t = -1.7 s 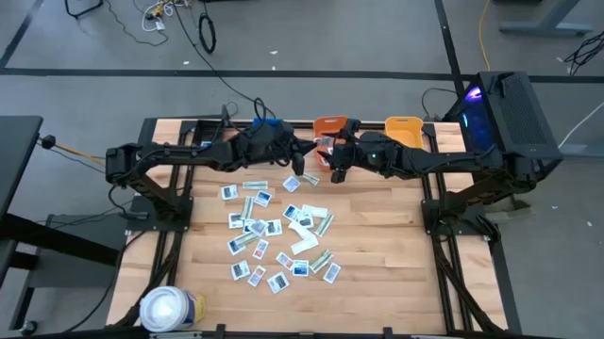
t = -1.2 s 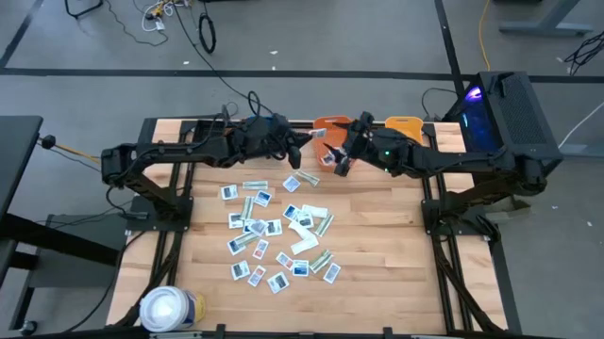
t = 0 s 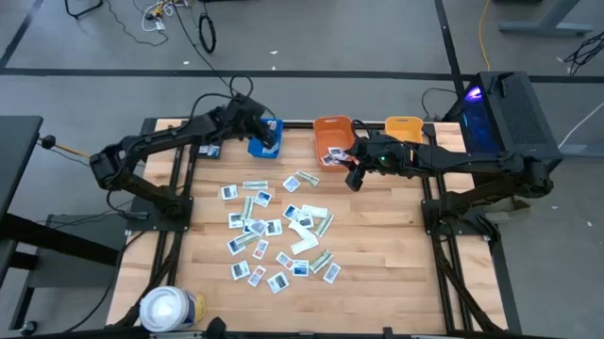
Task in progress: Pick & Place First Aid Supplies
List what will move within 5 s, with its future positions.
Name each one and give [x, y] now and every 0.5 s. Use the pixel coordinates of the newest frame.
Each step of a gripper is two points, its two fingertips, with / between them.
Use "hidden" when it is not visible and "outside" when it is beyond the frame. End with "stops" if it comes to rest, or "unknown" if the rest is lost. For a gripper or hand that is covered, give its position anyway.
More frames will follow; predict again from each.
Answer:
small white wipe packet: [270, 125] hidden hidden hidden hidden hidden [267, 146] stops
robot's left gripper: [270, 126]/[270, 126] [265, 131]/[265, 131] [265, 138]/[265, 138] [262, 135]/[267, 137] [267, 139]/[276, 145] [278, 144]/[283, 152] [285, 161]/[288, 170] [287, 164]/[290, 173] [277, 169]/[278, 179] [265, 161]/[267, 171] [264, 161]/[266, 171]
robot's right gripper: [339, 161]/[344, 153] [340, 162]/[340, 161] [340, 163]/[340, 163] [340, 163]/[340, 163] [340, 163]/[340, 163] [339, 167]/[339, 167] [334, 192]/[334, 191] [330, 212]/[329, 209] [333, 220]/[326, 209] [331, 211]/[321, 203] [328, 212]/[319, 207]

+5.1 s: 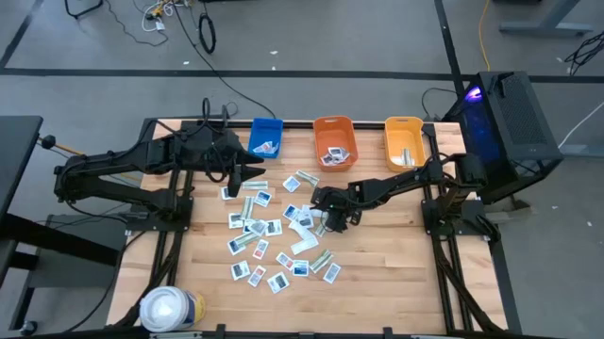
robot's right gripper: [329, 214]/[319, 208] [326, 211]/[317, 207] [324, 212]/[318, 209] [322, 212]/[322, 212] [320, 210]/[320, 210] [318, 204]/[318, 204] [314, 200]/[314, 200] [315, 176]/[315, 176] [315, 174]/[316, 171] [309, 185]/[313, 173] [305, 197]/[308, 183]

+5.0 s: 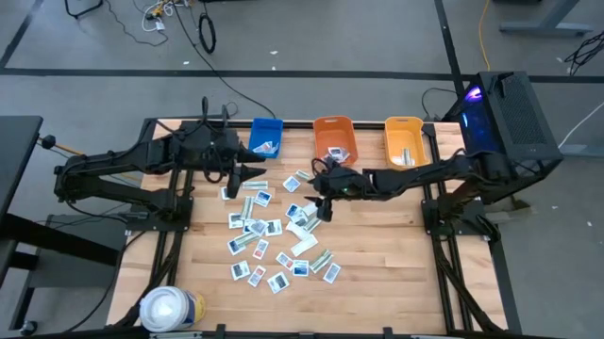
robot's right gripper: [305, 197]/[308, 183] [303, 208]/[306, 194] [306, 221]/[306, 207] [307, 222]/[306, 208] [307, 221]/[307, 207] [309, 215]/[309, 210] [311, 214]/[311, 214] [310, 213]/[310, 213] [311, 212]/[311, 210] [311, 217]/[314, 205] [315, 208]/[319, 196]

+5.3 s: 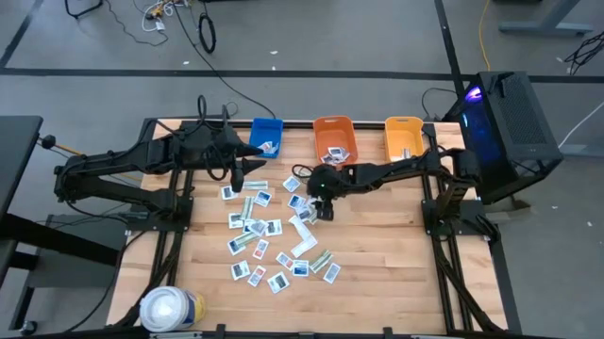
robot's left gripper: [264, 151]/[267, 162] [264, 151]/[267, 162] [261, 155]/[264, 165] [248, 152]/[250, 163] stops
robot's right gripper: [312, 203]/[313, 189] [315, 206]/[315, 192] [312, 206]/[312, 191] [313, 211]/[313, 197] [313, 214]/[313, 202] [311, 211]/[313, 199] [313, 212]/[315, 200] [317, 208]/[318, 201] [318, 205]/[318, 204] [315, 196]/[315, 196] [321, 172]/[321, 172]

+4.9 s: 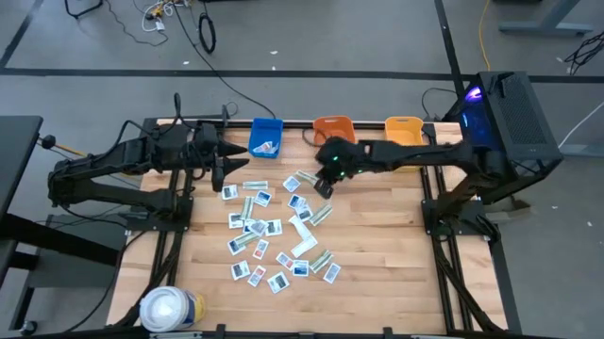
robot's left gripper: [248, 150]/[250, 160] [246, 152]/[247, 160] [240, 150]/[241, 157] stops
robot's right gripper: [317, 176]/[317, 176] [349, 152]/[349, 152] [376, 134]/[376, 134] [396, 135]/[396, 135] [401, 135]/[408, 134] [390, 141]/[403, 137] [372, 158]/[381, 152] [347, 187]/[353, 179] [337, 226]/[335, 214] [333, 250]/[324, 233] [329, 262]/[317, 246]

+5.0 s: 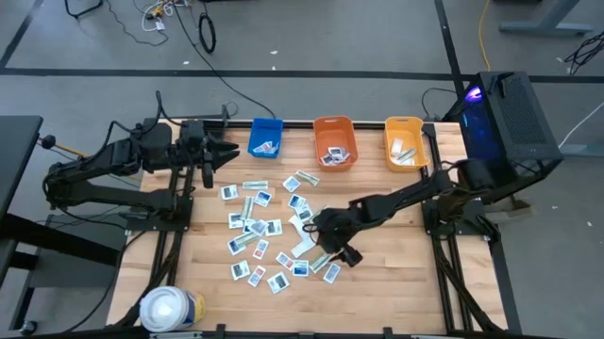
robot's right gripper: [329, 262]/[317, 246] [327, 268]/[314, 254] [328, 267]/[316, 252] [328, 264]/[320, 254] [326, 261]/[322, 256] [325, 259]/[323, 256] [328, 248]/[327, 246] [336, 225]/[335, 223] [349, 198]/[349, 195] [363, 170]/[365, 168] [387, 148]/[389, 146]

